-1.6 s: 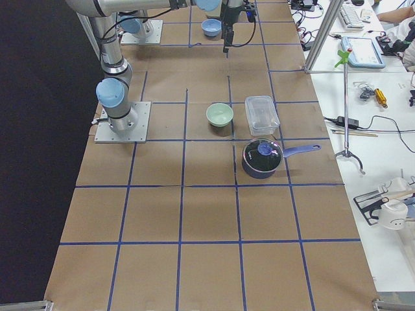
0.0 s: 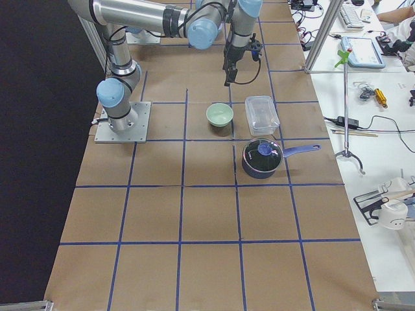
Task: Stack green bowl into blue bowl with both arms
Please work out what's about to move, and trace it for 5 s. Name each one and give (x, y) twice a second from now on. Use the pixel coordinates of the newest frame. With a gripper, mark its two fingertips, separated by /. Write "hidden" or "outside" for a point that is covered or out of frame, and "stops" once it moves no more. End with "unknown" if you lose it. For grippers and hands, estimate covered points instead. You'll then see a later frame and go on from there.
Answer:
green bowl: (220, 115) (220, 115) (220, 115) (220, 115) (219, 115) (216, 115) (218, 102) (222, 87) (223, 81) (225, 78) (229, 68)
blue bowl: (211, 27) (211, 27) (211, 27) (211, 27) (213, 28) (223, 33) (225, 46) (226, 60) (226, 64) stops
right gripper: (226, 86)/(229, 83) (225, 103)/(229, 100) (223, 118)/(227, 115) (218, 127)/(221, 122) (214, 133)/(217, 128) (216, 127)/(218, 124) (219, 114)/(220, 111) (222, 100)/(224, 97) (224, 94)/(225, 92) (226, 91)/(227, 89) (229, 79)/(230, 77)
left gripper: outside outside (212, 24)/(213, 20) (212, 29)/(213, 26) (213, 35)/(214, 31) (222, 39)/(223, 37) (223, 52)/(225, 49) (224, 65)/(225, 63) (224, 65)/(225, 61) (225, 47)/(226, 44) outside

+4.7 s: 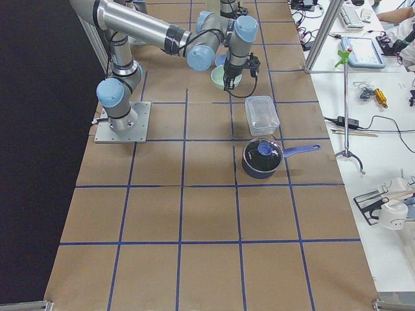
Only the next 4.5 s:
green bowl: (226, 77) (231, 63) (231, 51) (229, 54) (228, 57) (228, 59) stops
right gripper: (226, 91)/(228, 88) (230, 74)/(231, 72) (228, 61)/(229, 59) (226, 63)/(227, 60) (228, 61)/(229, 58) (230, 59)/(231, 56) (232, 57)/(234, 54) (230, 56)/(232, 52) (227, 55)/(229, 51) (224, 54)/(226, 51)

